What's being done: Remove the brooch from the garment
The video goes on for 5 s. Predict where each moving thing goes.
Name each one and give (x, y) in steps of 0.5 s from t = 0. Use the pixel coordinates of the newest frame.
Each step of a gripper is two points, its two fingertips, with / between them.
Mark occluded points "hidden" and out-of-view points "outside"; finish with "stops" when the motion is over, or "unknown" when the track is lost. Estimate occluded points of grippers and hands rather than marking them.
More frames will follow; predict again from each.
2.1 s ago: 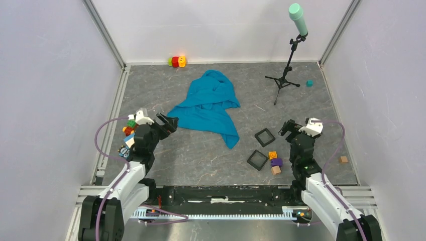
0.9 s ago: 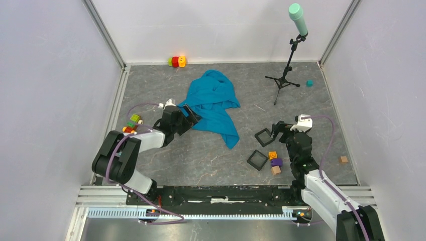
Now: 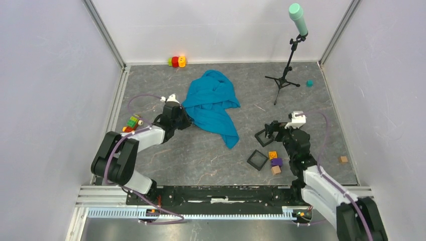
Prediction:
teal garment: (212, 107) (210, 108) (208, 109) (208, 109) (208, 99) (208, 85) (175, 104) (184, 121) (193, 113) (198, 103) (196, 101)
small round brooch: hidden hidden hidden hidden hidden (234, 97) (214, 118) (218, 143) (222, 133) (224, 119) hidden
robot's left gripper: (193, 120)/(193, 120) (191, 120)/(191, 120) (187, 120)/(187, 120) (187, 120)/(187, 120) (173, 114)/(173, 114) (144, 84)/(144, 84) (110, 79)/(110, 79) (141, 65)/(141, 65) (156, 56)/(160, 55) (181, 88)/(198, 88) (224, 112)/(231, 118)
robot's right gripper: (266, 124)/(283, 123) (237, 114)/(249, 109) (235, 105)/(242, 102) (237, 100)/(237, 100) (239, 70)/(239, 70) (257, 46)/(257, 46) (252, 71)/(252, 71) (237, 91)/(237, 91) (241, 76)/(250, 75) (244, 114)/(254, 111) (251, 125)/(261, 123)

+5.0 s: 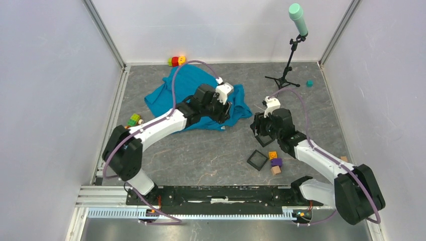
teal garment: (196, 101) (196, 101) (196, 101) (195, 103) (193, 111) (198, 120) (198, 120) (198, 120) (200, 122) (202, 123) (203, 124)
small round brooch: hidden hidden hidden hidden hidden (215, 125) (220, 127) (221, 129) (217, 131) (215, 134) (214, 135)
robot's left gripper: (223, 111)/(230, 117) (226, 115)/(231, 120) (226, 116)/(228, 118) (217, 117)/(217, 117) (214, 125)/(214, 125) (215, 122)/(215, 122) (219, 122)/(219, 122) (219, 124)/(219, 124) (210, 125)/(218, 125) (203, 127)/(211, 131) (208, 130)/(213, 134)
robot's right gripper: (251, 125)/(261, 123) (252, 123)/(262, 121) (253, 124)/(262, 122) (246, 126)/(254, 123) (225, 138)/(229, 130) (224, 138)/(227, 129) (221, 143)/(228, 126) (221, 137)/(225, 126) (220, 132)/(220, 132) (218, 133)/(218, 133) (215, 135)/(215, 135)

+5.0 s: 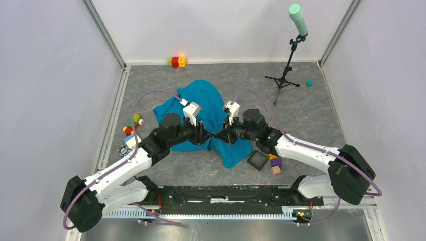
robot's left gripper: (208, 130)/(213, 134) (209, 132)/(210, 132) (208, 131)/(208, 131) (212, 130)/(212, 130) (216, 135)/(216, 135) (217, 136)/(217, 136) (215, 133)/(218, 136) (201, 124)/(214, 124) (211, 139)/(213, 128) (215, 132)/(215, 127) (219, 131)/(219, 131)
robot's right gripper: (215, 135)/(215, 135) (214, 134)/(214, 134) (212, 138)/(218, 132) (222, 133)/(227, 125) (223, 135)/(225, 129) (221, 138)/(222, 129) (220, 134)/(220, 134) stops

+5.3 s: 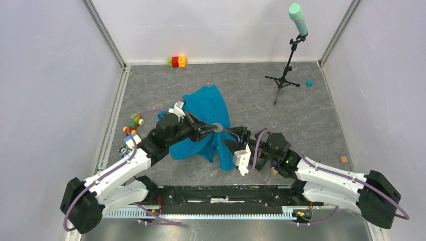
small round brooch: (218, 127) (211, 123) (215, 128) (217, 129) (218, 130) (218, 130) (220, 124) (220, 120) (219, 119) (218, 117) (213, 118)
robot's left gripper: (216, 126)/(216, 126) (208, 123)/(208, 123) (214, 129)/(214, 129) (216, 131)/(216, 131) (215, 130)/(215, 130) (217, 131)/(217, 131) (213, 121)/(218, 132) (217, 122)/(224, 135) (219, 119)/(221, 123) (218, 120)/(218, 120) (208, 112)/(208, 112)
robot's right gripper: (221, 139)/(222, 129) (219, 137)/(226, 121) (221, 124)/(224, 115) (221, 130)/(223, 121) (224, 133)/(225, 124) (221, 131)/(221, 128) (221, 123)/(221, 123) (225, 118)/(225, 118) (222, 119)/(222, 119) (221, 117)/(224, 121) (227, 122)/(235, 115)

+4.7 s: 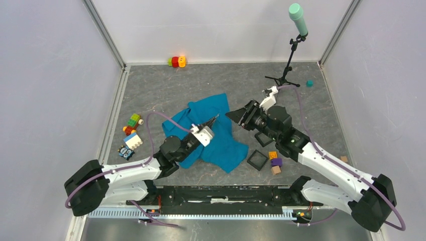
small round brooch: (217, 116) (210, 118) (214, 127) (215, 127) (217, 126) (217, 125) (216, 123) (214, 121) (213, 123) (212, 124) (200, 123)
robot's left gripper: (215, 117)/(215, 117) (207, 118)/(207, 118) (211, 125)/(211, 125) (211, 126)/(211, 126) (213, 125)/(213, 125) (213, 125)/(213, 125) (213, 122)/(213, 122) (211, 119)/(211, 119) (210, 123)/(210, 123) (209, 123)/(209, 123) (198, 121)/(198, 121)
robot's right gripper: (226, 113)/(231, 116) (226, 128)/(235, 116) (222, 132)/(223, 121) (220, 130)/(221, 123) (218, 128)/(218, 125) (217, 127)/(217, 126) (216, 123)/(216, 123) (214, 121)/(214, 121) (216, 133)/(217, 126) (214, 134)/(214, 134) (225, 119)/(227, 117)

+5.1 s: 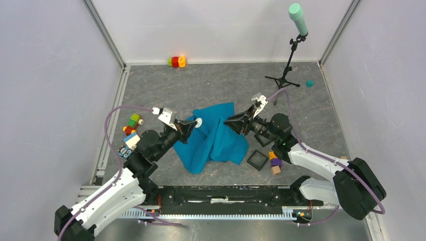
small round brooch: (198, 123) (203, 121) (208, 120) (210, 122) (209, 122) (208, 123) (207, 123) (206, 124) (206, 124) (202, 121) (195, 118)
robot's left gripper: (196, 121)/(196, 121) (201, 118)/(201, 118) (204, 117)/(204, 117) (206, 120)/(206, 120) (206, 121)/(206, 121) (205, 121)/(205, 121) (203, 123)/(203, 123) (203, 123)/(203, 123) (202, 123)/(202, 123) (202, 121)/(202, 121) (194, 117)/(194, 117)
robot's right gripper: (224, 121)/(228, 117) (219, 131)/(222, 122) (211, 127)/(212, 122) (211, 124)/(211, 120) (210, 122)/(210, 122) (209, 122)/(209, 121) (207, 123)/(207, 123) (207, 123)/(207, 123) (208, 123)/(209, 123) (211, 123)/(213, 122) (216, 132)/(228, 122)

